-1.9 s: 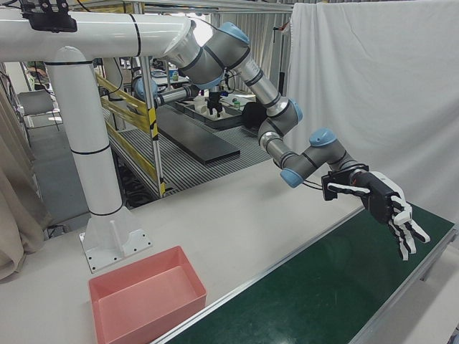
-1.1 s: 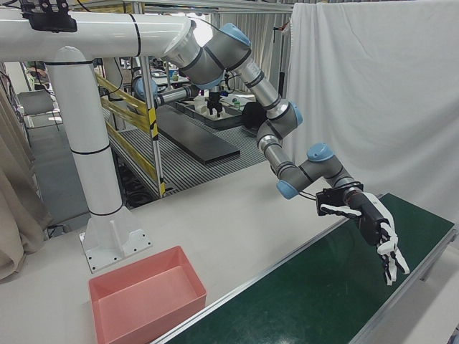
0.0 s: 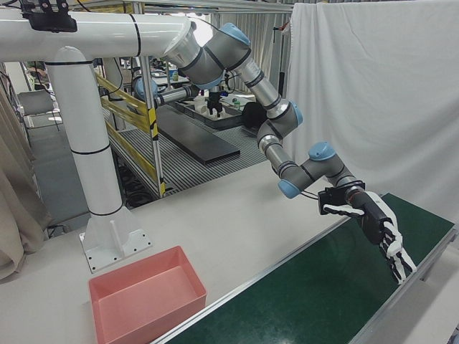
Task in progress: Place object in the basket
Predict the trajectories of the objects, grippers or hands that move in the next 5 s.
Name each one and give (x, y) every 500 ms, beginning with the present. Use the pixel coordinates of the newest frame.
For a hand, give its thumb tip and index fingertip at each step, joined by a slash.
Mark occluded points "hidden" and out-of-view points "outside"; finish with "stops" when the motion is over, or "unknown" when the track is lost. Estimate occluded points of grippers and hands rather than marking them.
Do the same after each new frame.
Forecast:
five-fingered robot hand: (324, 208)/(388, 254) (324, 206)/(387, 251) (324, 204)/(385, 248) (324, 202)/(385, 246) stops

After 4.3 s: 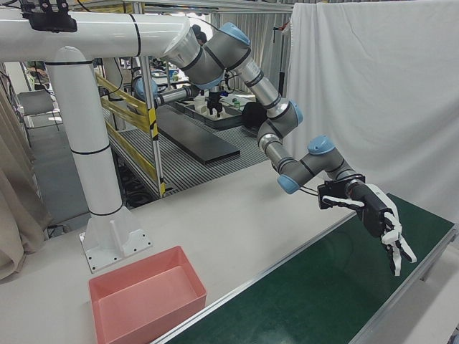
clear plastic bottle with red cap: hidden hidden hidden hidden hidden hidden (194, 343) (210, 343) (226, 343) (241, 339) (256, 330)
five-fingered robot hand: (323, 199)/(382, 242) (324, 200)/(384, 243) (325, 200)/(386, 245) (325, 201)/(387, 246) (323, 200)/(386, 245) (315, 193)/(377, 234) (307, 192)/(368, 233) (297, 207)/(358, 252) (288, 223)/(348, 270) (280, 240)/(339, 290) (274, 259)/(330, 308)

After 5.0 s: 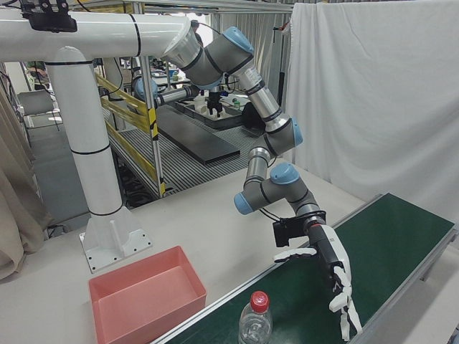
clear plastic bottle with red cap: (255, 330) (267, 322) (278, 313) (290, 304) (291, 294) (292, 283) (279, 268) (232, 242) (188, 229) (160, 217) (164, 207)
five-fingered robot hand: (275, 259)/(331, 308) (271, 257)/(326, 311) (267, 256)/(321, 314) (264, 255)/(315, 316) (267, 262)/(304, 302) (270, 270)/(292, 287) (258, 267)/(269, 269) (209, 241)/(219, 244) (167, 224)/(175, 234) (139, 203)/(146, 223) (142, 174)/(150, 211)

